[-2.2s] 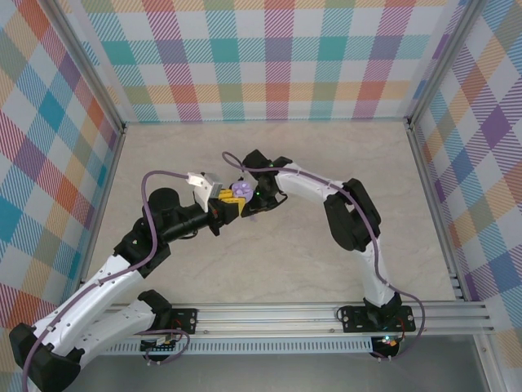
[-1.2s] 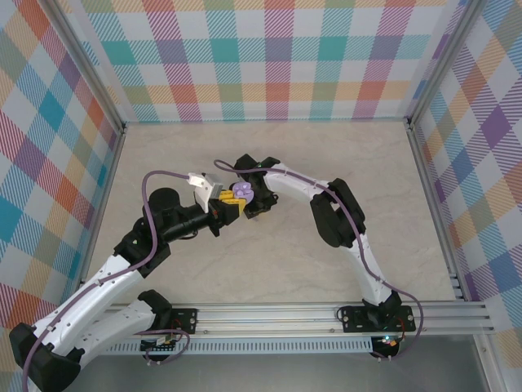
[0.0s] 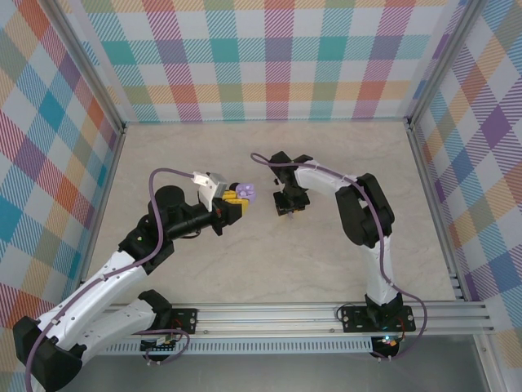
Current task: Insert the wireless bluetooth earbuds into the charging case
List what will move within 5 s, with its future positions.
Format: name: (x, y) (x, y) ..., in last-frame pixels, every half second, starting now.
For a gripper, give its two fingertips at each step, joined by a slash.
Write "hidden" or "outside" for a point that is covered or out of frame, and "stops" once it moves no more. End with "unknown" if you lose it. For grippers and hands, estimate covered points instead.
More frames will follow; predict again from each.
purple round charging case: (245, 194) (245, 194) (245, 194) (245, 194) (245, 194) (246, 194) (246, 194) (246, 193) (246, 192) (249, 192) (259, 189)
purple earbud: (290, 216) (292, 216) (292, 216) (292, 216) (292, 216) (292, 216) (292, 216) (292, 216) (293, 213) (299, 203) (288, 179)
robot's left gripper: (244, 198)/(247, 201) (244, 198)/(247, 202) (244, 198)/(247, 202) (244, 198)/(247, 202) (244, 198)/(247, 202) (244, 198)/(247, 202) (244, 199)/(248, 202) (244, 199)/(248, 202) (244, 195)/(247, 198) (246, 195)/(250, 197) (256, 192)/(259, 194)
robot's right gripper: (285, 213)/(293, 211) (288, 216)/(295, 213) (287, 215)/(295, 213) (286, 213)/(294, 211) (286, 212)/(294, 210) (287, 213)/(294, 211) (287, 213)/(294, 211) (288, 214)/(294, 212) (290, 213)/(293, 212) (297, 199)/(301, 200) (287, 177)/(290, 177)

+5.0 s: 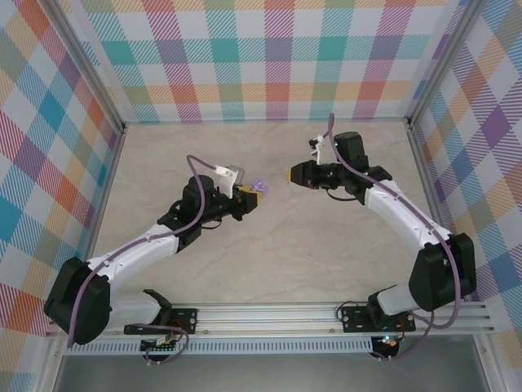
purple round charging case: (259, 189) (264, 186) (267, 184) (268, 184) (269, 184) (268, 183) (268, 183) (267, 183) (266, 184) (270, 188) (273, 190)
purple earbud: (288, 179) (282, 174) (275, 174) (272, 176) (270, 178) (269, 179) (268, 180) (268, 180) (268, 180) (274, 185) hidden
robot's left gripper: (256, 192)/(259, 194) (261, 189)/(264, 192) (266, 189)/(269, 193) (267, 187)/(270, 190) (267, 186)/(269, 189) (267, 186)/(269, 188) (267, 187)/(269, 189) (266, 188)/(269, 191) (264, 188)/(267, 191) (268, 193)/(270, 196) (272, 194)/(274, 198)
robot's right gripper: (287, 176)/(289, 177) (284, 168)/(286, 168) (273, 172)/(276, 172) (271, 173)/(273, 173) (270, 174)/(273, 173) (270, 174)/(273, 173) (270, 178)/(273, 176) (269, 179)/(276, 176) (276, 175)/(288, 172) (285, 175)/(289, 175) (279, 180)/(282, 179)

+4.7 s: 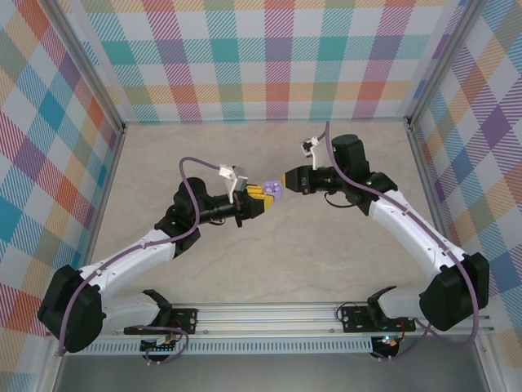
purple round charging case: (272, 191) (273, 189) (274, 187) (275, 185) (273, 191) (271, 196) hidden hidden hidden (273, 206) (273, 206)
robot's left gripper: (270, 195)/(272, 198) (273, 193)/(275, 196) (274, 190)/(275, 193) (272, 188)/(274, 190) (269, 190)/(272, 191) (269, 198)/(273, 198) (269, 204)/(273, 204) (266, 208)/(277, 207) (251, 202)/(268, 202) (207, 191)/(231, 194) (169, 191)/(199, 193)
robot's right gripper: (281, 179)/(285, 179) (280, 179)/(283, 178) (282, 178)/(286, 177) (289, 181)/(295, 179) (299, 183)/(306, 183) (300, 186)/(308, 185) (299, 189)/(308, 188) (301, 190)/(310, 189) (312, 186)/(326, 186) (347, 190)/(363, 193) (368, 194)/(384, 198)

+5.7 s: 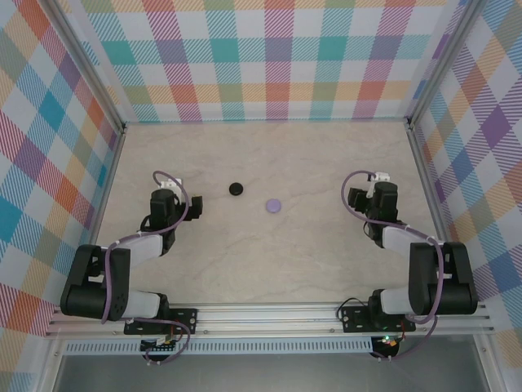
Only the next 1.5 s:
robot's right gripper: (355, 190)/(373, 192) (353, 187)/(371, 188) (345, 190)/(370, 190) (344, 190)/(370, 189)

